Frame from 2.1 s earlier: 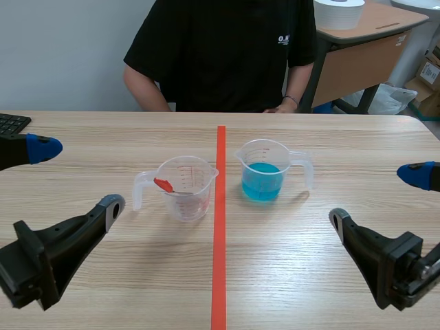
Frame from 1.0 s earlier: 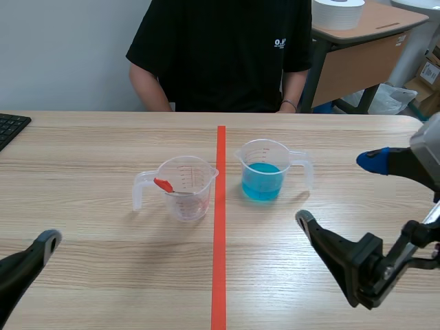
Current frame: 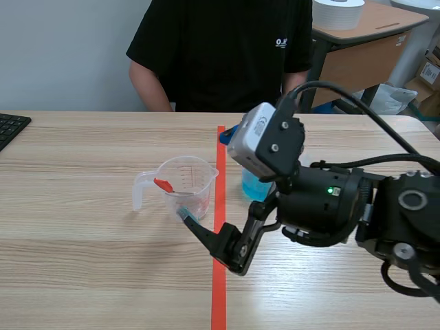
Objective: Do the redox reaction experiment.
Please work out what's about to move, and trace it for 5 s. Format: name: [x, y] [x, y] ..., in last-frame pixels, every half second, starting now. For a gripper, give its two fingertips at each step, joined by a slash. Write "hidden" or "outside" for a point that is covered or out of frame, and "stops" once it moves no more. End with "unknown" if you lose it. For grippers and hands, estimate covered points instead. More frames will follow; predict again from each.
metal plate with red clip: [175, 191] [175, 191] [177, 186] [179, 182] [194, 152] [226, 112] [286, 85] [291, 84] [272, 89] stops
robot's right gripper: [189, 206]/[228, 141] [160, 199]/[194, 138] [166, 182]/[183, 149] [173, 163]/[174, 162] [182, 120]/[183, 119] [225, 52]/[226, 50] outside [309, 13]/[311, 12] [280, 24]/[281, 23] stops

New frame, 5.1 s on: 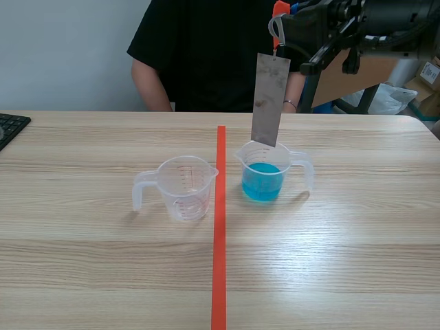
robot's left gripper: outside [137, 142]/[137, 142] [211, 137]/[211, 137] [237, 133]/[237, 133] [249, 133]/[249, 133] [244, 132]/[244, 132] [245, 132]/[245, 132] [245, 132]/[245, 132] [240, 132]/[240, 132] [145, 141]/[145, 141] outside

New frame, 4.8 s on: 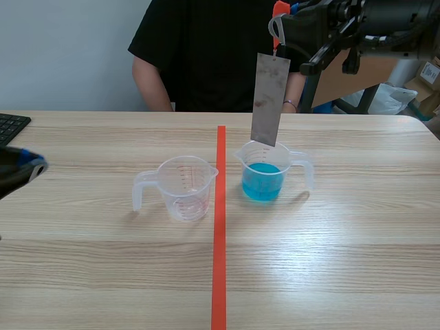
metal plate with red clip: [270, 89] [274, 97] [279, 113] [272, 141] [265, 147] [265, 147] [266, 142] [266, 134] [271, 116] [270, 95] [270, 87]
robot's left gripper: [45, 165]/[45, 165] outside outside outside stops
robot's right gripper: [279, 23]/[280, 22] [281, 28]/[282, 28] [288, 61]/[289, 60] [273, 101]/[274, 100] [269, 106]/[269, 105] [269, 106]/[270, 105] [269, 106]/[270, 105] [273, 97]/[274, 96] [278, 54]/[279, 53] [284, 22]/[286, 21] [280, 18]/[281, 18]

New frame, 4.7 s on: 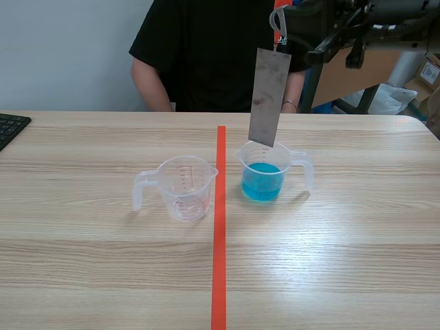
robot's left gripper: outside outside outside [12, 215]/[12, 215] [127, 172]/[127, 172] [223, 141]/[223, 141] [236, 145]/[236, 145] [247, 134]/[247, 134] [240, 138]/[240, 138] stops

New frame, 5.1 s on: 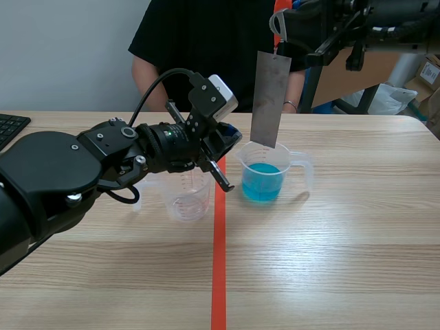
metal plate with red clip: [270, 89] [270, 89] [270, 89] [269, 91] [270, 94] [273, 111] [272, 132] [269, 142] stops
robot's left gripper: [238, 136]/[238, 136] [235, 136]/[235, 136] [134, 141]/[134, 141] [15, 273]/[15, 273] outside outside outside stops
robot's right gripper: [280, 19]/[281, 18] [280, 19]/[281, 18] [280, 18]/[281, 18] [280, 22]/[281, 22] [282, 28]/[283, 27] [287, 50]/[288, 50] [283, 85]/[284, 84] [274, 100]/[275, 99] stops

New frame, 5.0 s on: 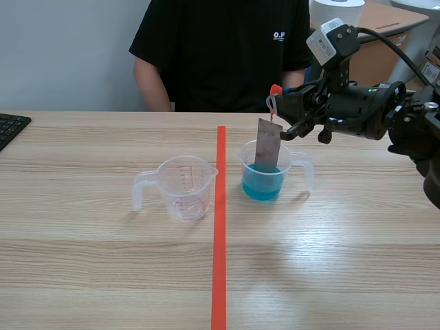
metal plate with red clip: [267, 143] [268, 142] [269, 133] [272, 115] [275, 96] [277, 78] stops
robot's left gripper: outside outside outside outside outside outside [7, 240]/[7, 240] [100, 205]/[100, 205] [185, 156]/[185, 156] [228, 147]/[228, 147] [233, 135]/[233, 135]
robot's right gripper: [274, 99]/[275, 99] [274, 99]/[275, 99] [274, 82]/[275, 81] [280, 51]/[281, 51] [279, 30]/[280, 29] [291, 5]/[292, 4] [292, 1]/outside stops

